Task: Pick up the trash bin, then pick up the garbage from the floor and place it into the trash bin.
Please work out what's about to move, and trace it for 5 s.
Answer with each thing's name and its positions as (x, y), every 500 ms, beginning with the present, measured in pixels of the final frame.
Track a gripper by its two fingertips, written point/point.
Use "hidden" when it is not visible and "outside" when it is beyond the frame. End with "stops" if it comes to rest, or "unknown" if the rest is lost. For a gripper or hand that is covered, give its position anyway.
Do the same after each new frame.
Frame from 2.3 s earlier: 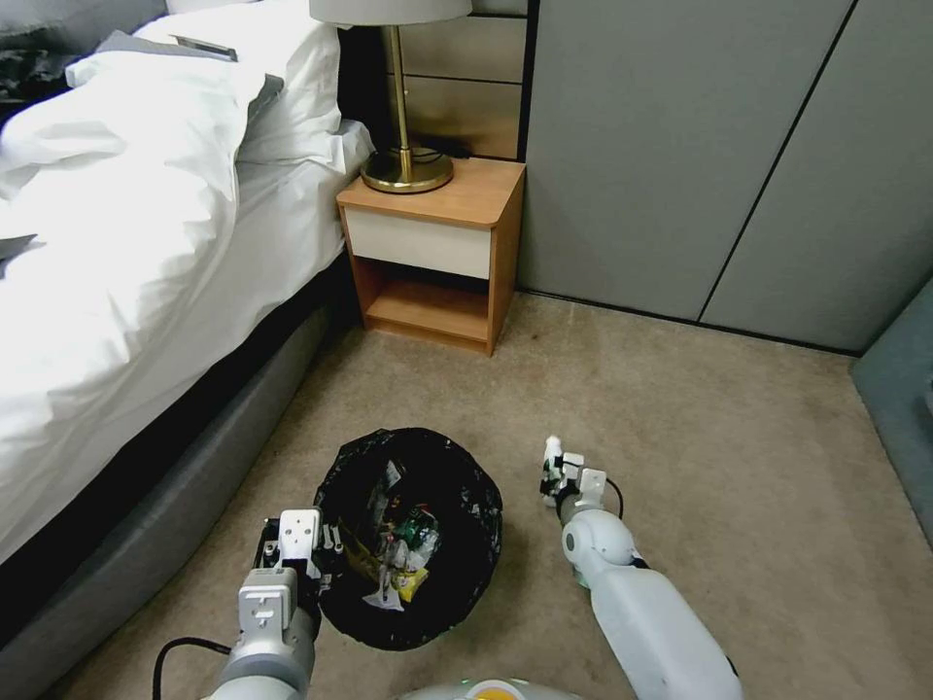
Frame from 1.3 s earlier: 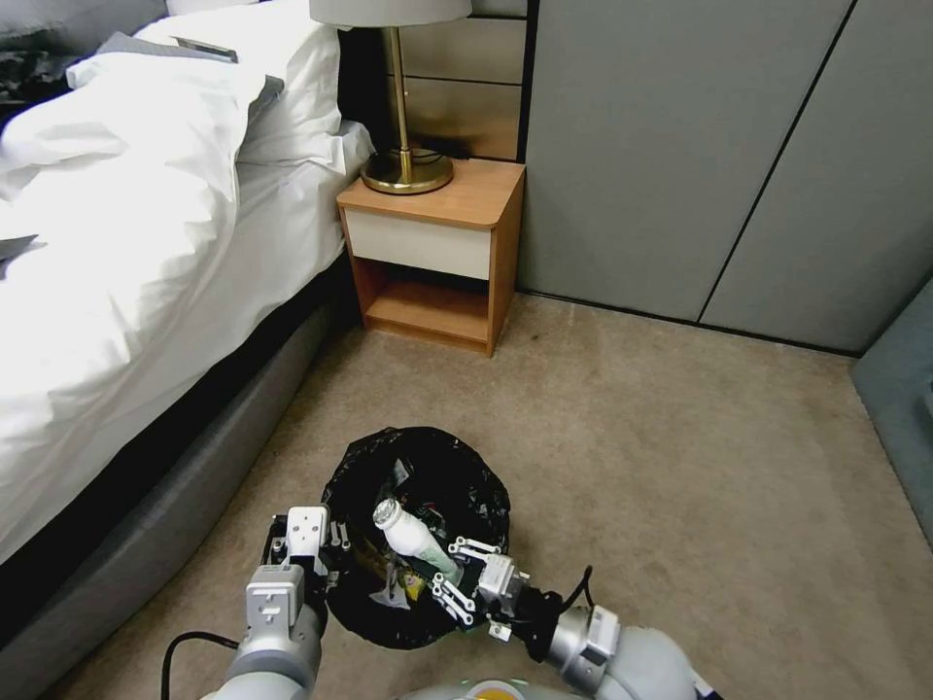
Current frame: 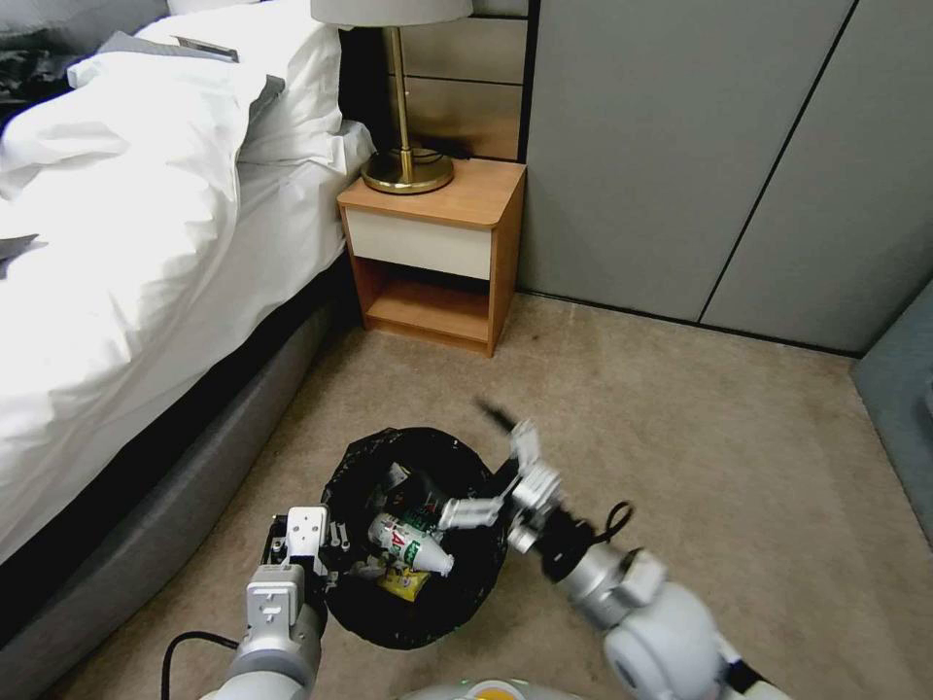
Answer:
brown paper bag: hidden hidden hidden (493, 518) (535, 532) (561, 540) (564, 541) (564, 541) (564, 541) (562, 538) (568, 502)
robot's right gripper: (477, 398)/(415, 460) (603, 376)/(525, 402) (598, 408)/(525, 427) (604, 406)/(532, 424) (604, 406)/(533, 425) (613, 404)/(545, 426) (590, 492)/(567, 553) (587, 530)/(575, 589) (567, 510)/(549, 559) (560, 518)/(548, 544) (561, 523)/(560, 525)

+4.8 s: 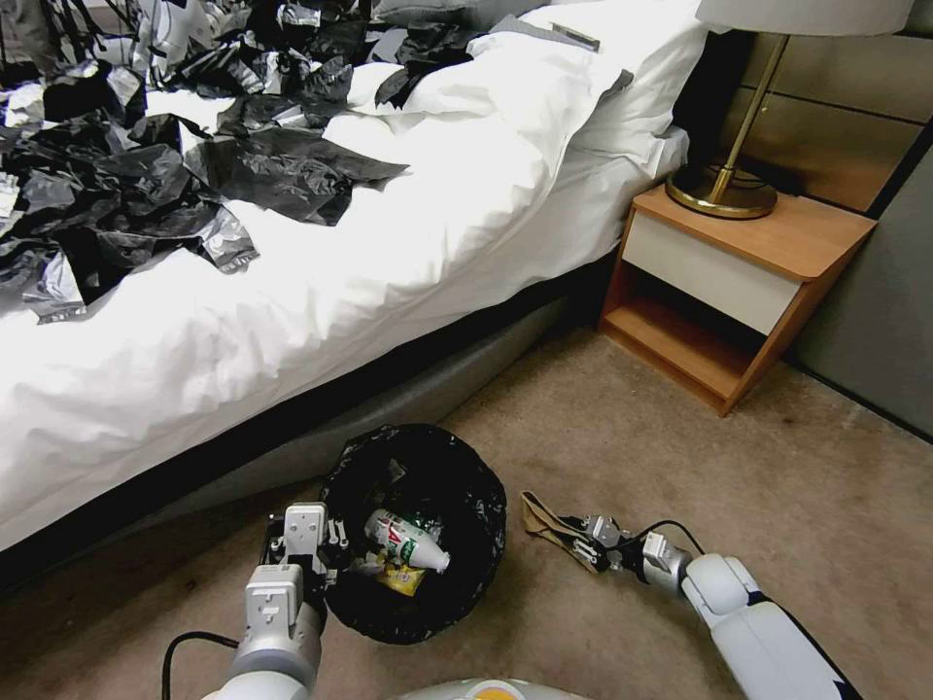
brown paper bag: (561, 532) (577, 457) (571, 384) (476, 384) (451, 438) (426, 491) (411, 524) (411, 526) (407, 527) (403, 529) (402, 533)
robot's right gripper: (560, 520)/(554, 532) (565, 511)/(565, 511) (607, 335)/(606, 335) (449, 414)/(448, 415) (426, 452)/(424, 455) (449, 439)/(422, 468) (494, 400)/(441, 457) (620, 396)/(548, 412) (616, 400)/(545, 417) (613, 395)/(543, 411) (594, 394)/(524, 414)

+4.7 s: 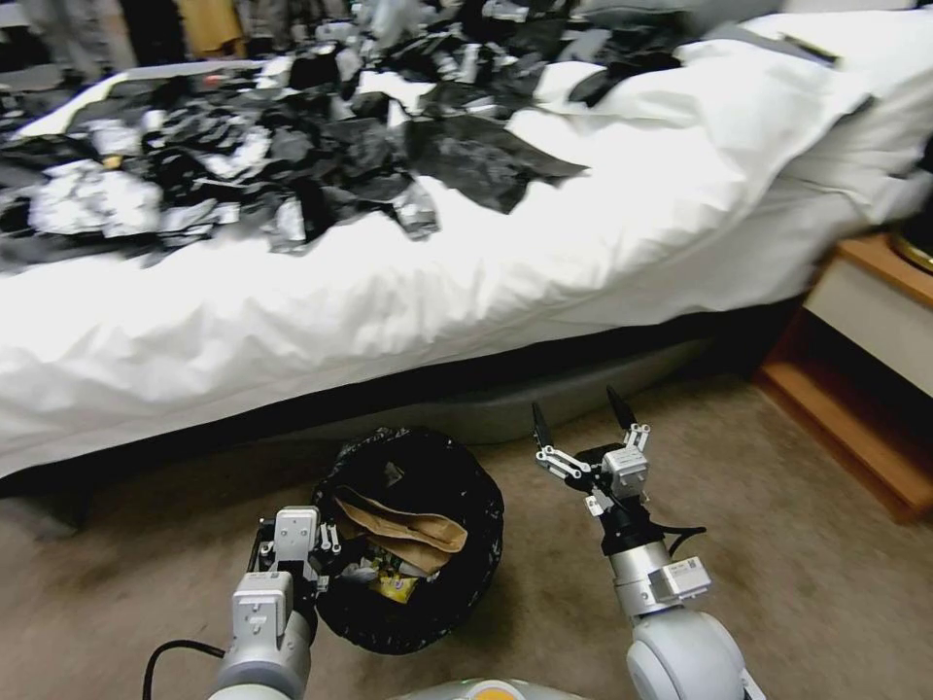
trash bin with black liner: (410, 540) (408, 544) (407, 545) (407, 542) (407, 540) (408, 538) (411, 535) (418, 534) (432, 537) (459, 550) (452, 535)
brown paper bag: (402, 531) (401, 534) (399, 534) (399, 532) (399, 529) (401, 528) (404, 525) (410, 524) (426, 529) (459, 548) (453, 537)
robot's left gripper: (323, 499)/(324, 499) (322, 503)/(323, 503) (321, 503)/(322, 503) (320, 502)/(321, 502) (321, 498)/(322, 498) (323, 498)/(323, 498) (326, 495)/(326, 495) (330, 490)/(330, 490) (343, 497)/(343, 497) (379, 518)/(379, 518) (376, 510)/(376, 510)
robot's right gripper: (607, 390)/(536, 407) (591, 402)/(521, 422) (590, 405)/(520, 427) (591, 402)/(520, 424) (593, 398)/(522, 420) (588, 400)/(517, 422) (590, 397)/(519, 420) (585, 400)/(514, 424) (584, 404)/(513, 428) (590, 416)/(518, 441) (587, 423)/(516, 450)

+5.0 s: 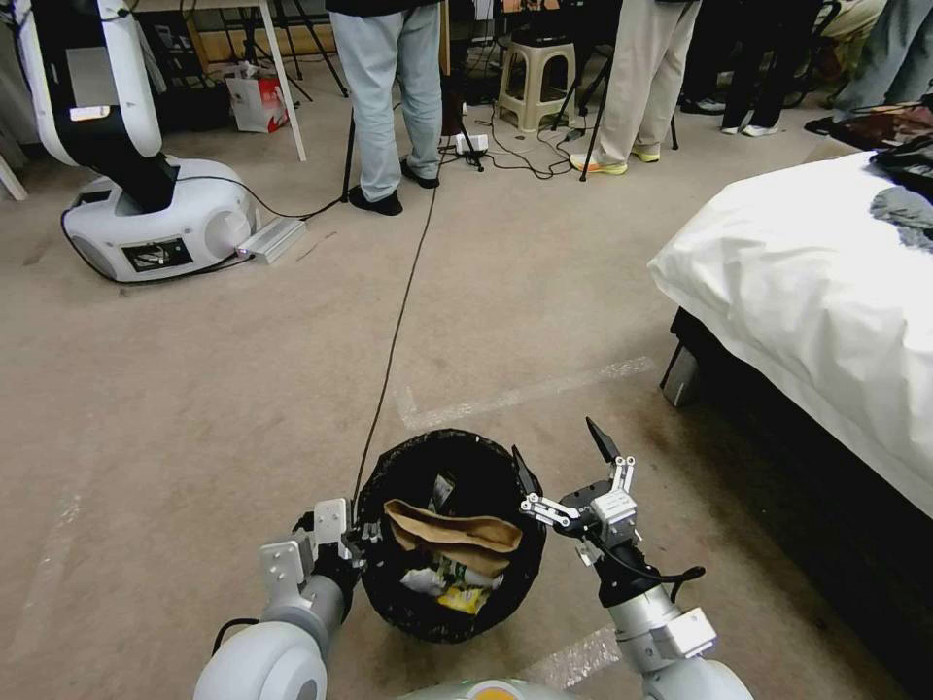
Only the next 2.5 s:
trash bin with black liner: (452, 535) (444, 532) (436, 528) stops
brown paper bag: (453, 537) (446, 533) (439, 529) stops
robot's left gripper: (376, 510)/(376, 510) (361, 495)/(395, 488) (337, 465)/(400, 457) (304, 455)/(382, 458) stops
robot's right gripper: (587, 423)/(516, 450) (583, 427)/(514, 455) (585, 427)/(514, 454) (618, 422)/(539, 435) stops

